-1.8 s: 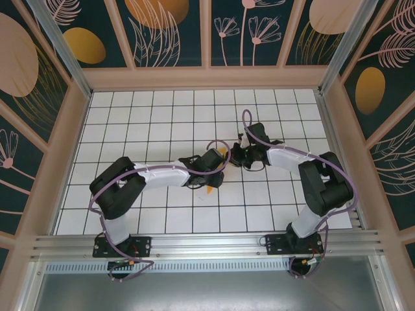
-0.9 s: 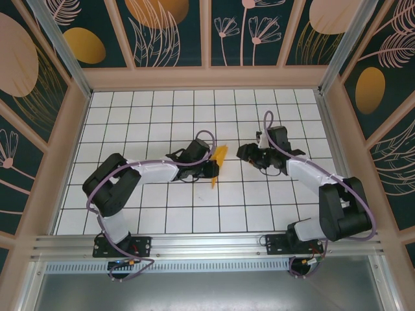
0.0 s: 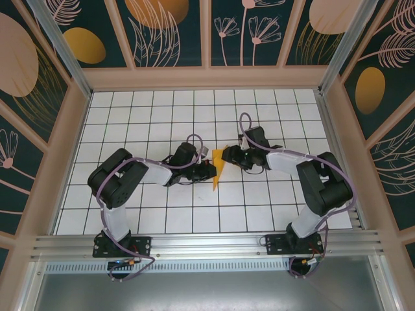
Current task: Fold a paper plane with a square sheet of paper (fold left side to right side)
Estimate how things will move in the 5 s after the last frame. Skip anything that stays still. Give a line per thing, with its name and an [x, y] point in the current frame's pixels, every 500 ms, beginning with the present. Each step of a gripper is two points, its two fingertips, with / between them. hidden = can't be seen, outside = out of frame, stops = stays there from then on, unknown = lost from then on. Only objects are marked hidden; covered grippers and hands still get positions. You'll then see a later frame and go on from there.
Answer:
robot's left gripper: [218, 174]/[218, 173] [217, 173]/[217, 173] [215, 174]/[217, 172] [209, 169]/[214, 166] [212, 161]/[215, 160] [213, 161]/[213, 160] [215, 159]/[215, 159] [216, 158]/[216, 158] stops
robot's right gripper: [223, 158]/[232, 162] [219, 161]/[228, 164] [220, 161]/[228, 164] [220, 161]/[228, 165] [220, 161]/[228, 165] [220, 161]/[228, 165] [219, 161]/[228, 164] [226, 156]/[230, 158] [222, 151]/[225, 153] stops

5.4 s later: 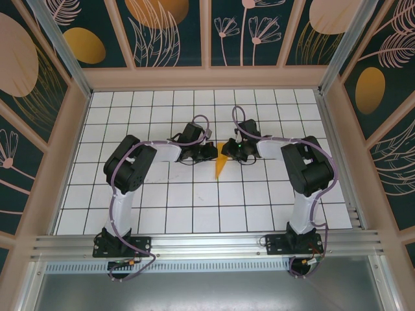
robot's left gripper: [217, 155]/[217, 155] [205, 154]/[210, 153] [217, 160]/[221, 159] [222, 167]/[227, 166] [220, 171]/[224, 171] stops

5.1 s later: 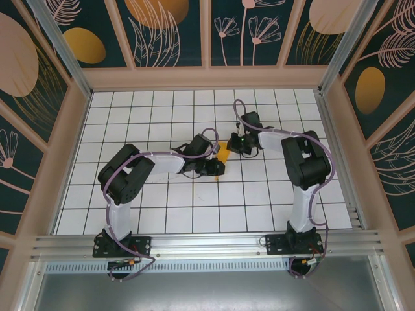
robot's left gripper: [219, 173]/[224, 172] [220, 172]/[224, 172] [220, 172]/[224, 172] [220, 172]/[224, 172] [220, 172]/[225, 172] [223, 166]/[228, 166] [222, 167]/[226, 167] [220, 169]/[224, 170] [220, 175]/[224, 177] [218, 179]/[223, 181] [215, 189]/[220, 191]
robot's right gripper: [229, 148]/[229, 148] [235, 139]/[236, 139] [240, 130]/[240, 130] [222, 149]/[222, 149] stops

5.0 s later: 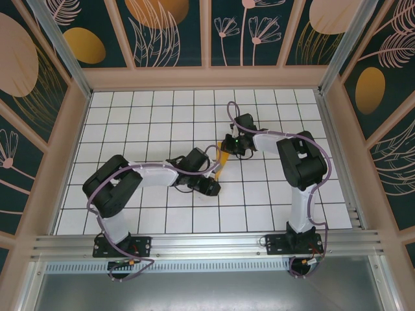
orange folded paper: [223, 155] [223, 155] [223, 155] [223, 155] [223, 155] [223, 155] [223, 155] [224, 154] [227, 150] stops
robot's left gripper: [215, 190]/[219, 192] [219, 170]/[223, 170] [219, 175]/[223, 175] [219, 175]/[223, 175] [219, 175]/[223, 175] [218, 175]/[223, 175] [218, 175]/[223, 175] [219, 175]/[223, 175] [216, 176]/[220, 177] [196, 149]/[209, 151] [182, 142]/[198, 143]
robot's right gripper: [223, 149]/[223, 149] [222, 149]/[223, 149] [223, 147]/[224, 148] [225, 154]/[225, 154] [220, 159]/[220, 159] [221, 159]/[221, 159] [224, 154]/[224, 154] [233, 142]/[234, 142] [236, 140]/[236, 140] [239, 124]/[249, 127] [228, 151]/[237, 155]

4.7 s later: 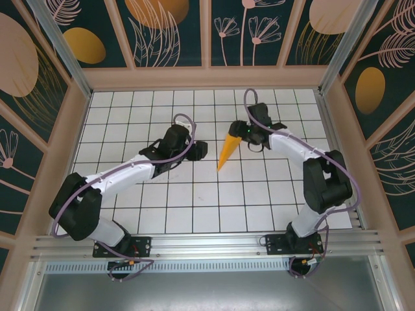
orange folded paper: [229, 147] [227, 148] [215, 150] [223, 159] [225, 162] [223, 160] [213, 149] [207, 144] stops
robot's left gripper: [190, 144]/[204, 146] [179, 142]/[196, 144] [168, 139]/[188, 140] [165, 139]/[187, 138] [162, 139]/[185, 138] [161, 139]/[185, 139] [160, 139]/[184, 139] [158, 140]/[182, 140] stops
robot's right gripper: [233, 130]/[246, 135] [230, 152]/[234, 154] [221, 153]/[221, 153] [233, 160]/[239, 162] [221, 166]/[230, 166] [221, 169]/[228, 169] [217, 161]/[217, 161] [205, 151]/[205, 151] [205, 152]/[207, 152] [204, 153]/[209, 153] [200, 149]/[211, 148]

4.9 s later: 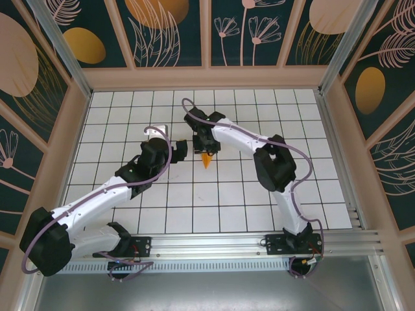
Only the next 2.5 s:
robot's left gripper: [157, 141]/[181, 141] [130, 136]/[152, 128] [107, 143]/[129, 133] [108, 151]/[132, 145] [110, 147]/[134, 143] [105, 144]/[128, 138]
robot's right gripper: [201, 151]/[210, 150] [223, 127]/[243, 128] [285, 145]/[307, 153] [285, 143]/[307, 149] [281, 139]/[303, 143] [281, 138]/[303, 142]

